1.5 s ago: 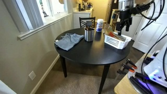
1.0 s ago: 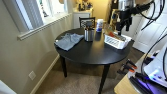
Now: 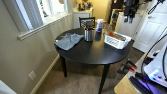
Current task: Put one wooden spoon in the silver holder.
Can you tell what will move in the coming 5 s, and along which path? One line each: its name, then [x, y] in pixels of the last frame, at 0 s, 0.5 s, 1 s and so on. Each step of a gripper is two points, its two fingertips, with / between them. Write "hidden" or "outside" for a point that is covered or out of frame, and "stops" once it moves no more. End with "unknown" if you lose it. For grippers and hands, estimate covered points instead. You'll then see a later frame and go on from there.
gripper: [130, 24]/[126, 23] [129, 20]/[127, 19] [125, 18]/[122, 17] [124, 19]/[121, 16] [123, 18]/[120, 16] [119, 19]/[114, 18] [114, 22]/[107, 20] [112, 23]/[105, 23] [112, 25]/[105, 25] [114, 27]/[107, 28] [116, 27]/[109, 29]

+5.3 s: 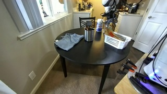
gripper: [115, 27]/[108, 29] [116, 27]/[109, 29] [115, 27]/[108, 29] [115, 27]/[108, 29] [115, 27]/[108, 29] [115, 27]/[109, 29] [116, 28]/[109, 30] [115, 29]/[110, 31] [113, 30]/[112, 30] [113, 29]/[112, 29] [114, 21]/[113, 21]

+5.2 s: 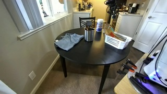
gripper: [115, 18]/[114, 18] [117, 18]/[113, 18] [117, 21]/[110, 23] [116, 25]/[109, 27] [116, 26]/[109, 28] [116, 26]/[109, 29] [115, 26]/[108, 29] [116, 27]/[109, 30] [117, 27]/[111, 30] [117, 27]/[111, 31] [117, 28]/[110, 32]

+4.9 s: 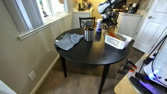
wooden spoon: [115, 34] [115, 34] [115, 34] [116, 31] [117, 27] [117, 22] [117, 14] [109, 13] [104, 14] [101, 14] [99, 14]
gripper: [117, 28]/[110, 32] [116, 29]/[111, 32] [115, 31]/[113, 32] [114, 28]/[114, 29] [115, 22]/[114, 22] [116, 17]/[115, 17] [116, 8]/[115, 8] [110, 7]/[109, 7] [105, 10]/[104, 10] [103, 9]/[102, 9] [101, 10]/[101, 9]

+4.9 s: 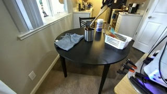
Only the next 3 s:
wooden spoon: [99, 14] [98, 16] [97, 19] [96, 21] [97, 23] [96, 26] [95, 26]
gripper: [102, 9]/[101, 9] [99, 12]/[99, 11] [100, 15]/[99, 15] [100, 16]/[99, 16] [100, 20]/[99, 20] [102, 21]/[99, 19] [105, 18]/[99, 16]

